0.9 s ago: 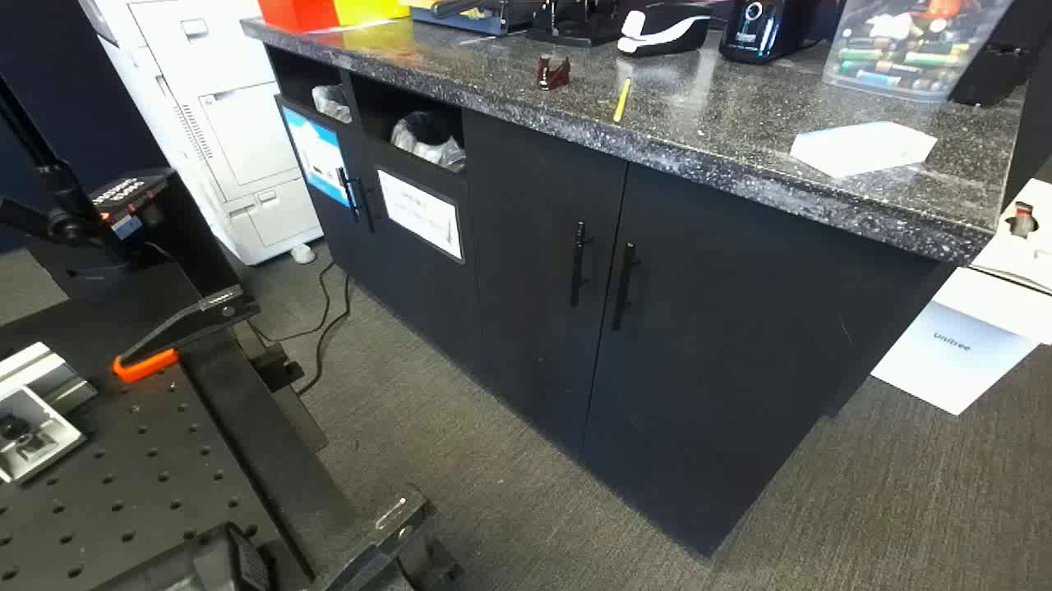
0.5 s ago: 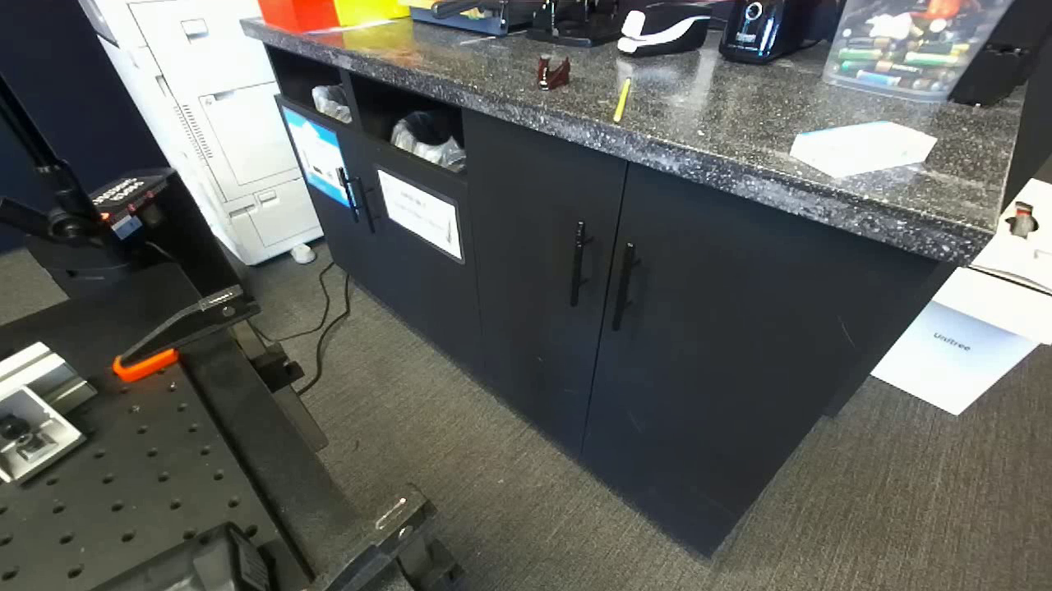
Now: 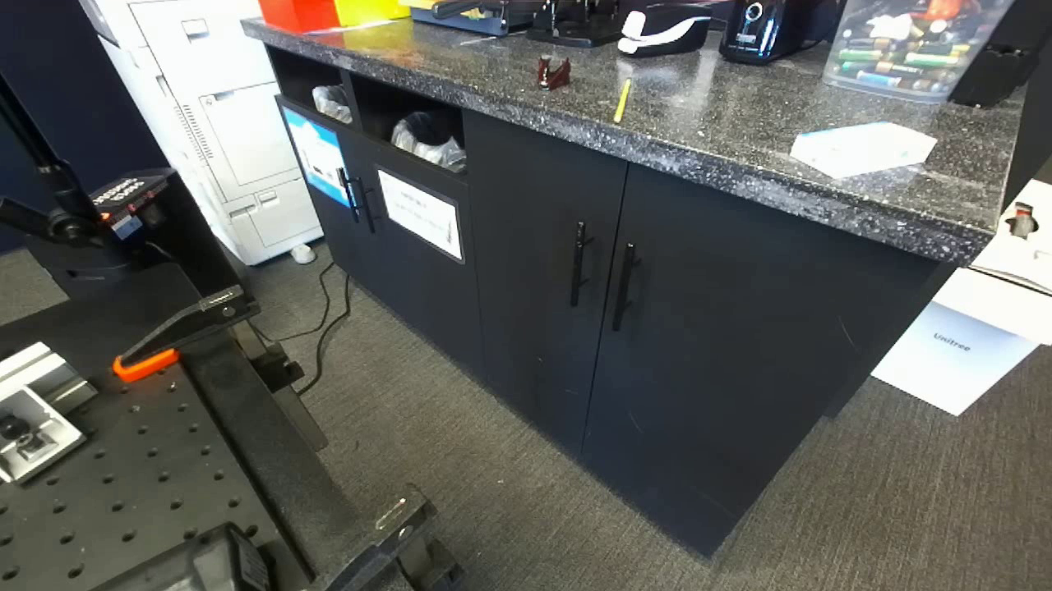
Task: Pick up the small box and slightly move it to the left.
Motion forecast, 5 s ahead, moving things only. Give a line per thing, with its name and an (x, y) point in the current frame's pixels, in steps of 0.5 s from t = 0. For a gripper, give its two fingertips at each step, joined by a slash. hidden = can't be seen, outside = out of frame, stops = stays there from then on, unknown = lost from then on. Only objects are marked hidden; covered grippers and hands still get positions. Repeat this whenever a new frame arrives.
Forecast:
small white box: (863, 148) (863, 148) (863, 148) (863, 148) (863, 148) (862, 142) (862, 135) (822, 92) (720, 44) (684, 82) (684, 100)
black two-finger gripper: outside outside outside (807, 21)/(915, 51) (804, 88)/(910, 122) (807, 107)/(893, 141) (811, 119)/(874, 152) (778, 87)/(826, 117) (684, 41)/(725, 66) (649, 77)/(691, 101) (638, 99)/(694, 122)

